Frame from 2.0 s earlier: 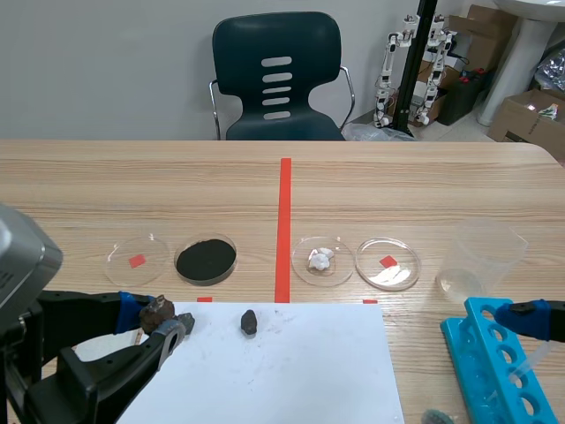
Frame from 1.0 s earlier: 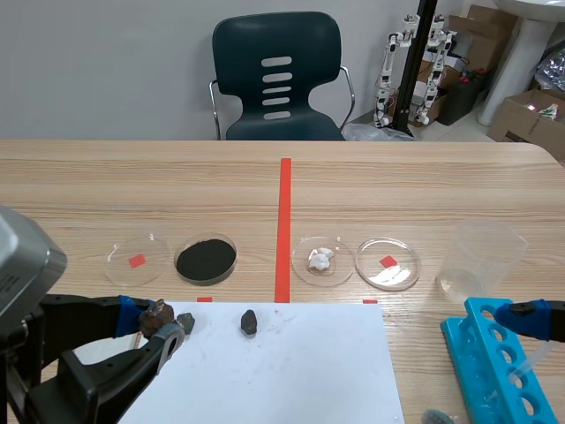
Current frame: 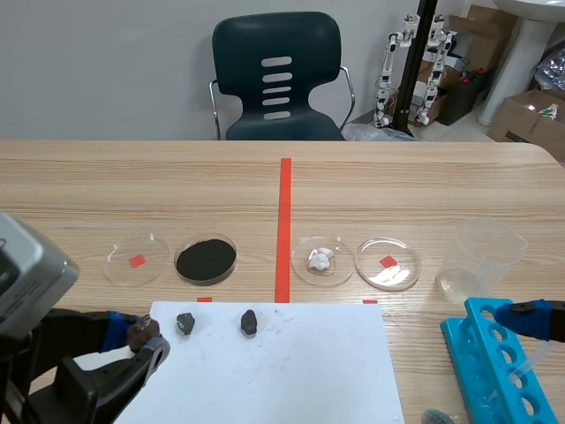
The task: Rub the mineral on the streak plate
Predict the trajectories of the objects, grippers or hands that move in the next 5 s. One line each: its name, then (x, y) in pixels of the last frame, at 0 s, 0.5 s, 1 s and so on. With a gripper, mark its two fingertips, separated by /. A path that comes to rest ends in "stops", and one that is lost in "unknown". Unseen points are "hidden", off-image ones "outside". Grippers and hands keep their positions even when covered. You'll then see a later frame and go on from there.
brown mineral rock: (144, 334) (121, 313) hidden hidden hidden hidden hidden hidden hidden hidden hidden
left gripper: (138, 324)/(159, 345) (112, 311)/(131, 316) (113, 292)/(131, 298) (98, 309)/(117, 314) (92, 322)/(113, 325) (95, 322)/(117, 324) (98, 322)/(120, 323) (90, 321)/(112, 323) (83, 320)/(104, 322) (87, 320)/(109, 322) (100, 322)/(122, 323)

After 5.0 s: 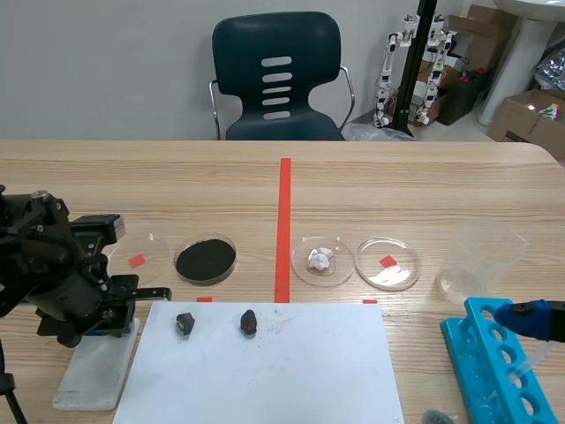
left gripper: (100, 322)/(122, 323) (82, 320)/(104, 322) (101, 319)/(123, 321) (64, 314)/(85, 317) (27, 309)/(48, 313) (54, 298)/(75, 306) (124, 282)/(146, 297) (166, 273)/(189, 292) stops

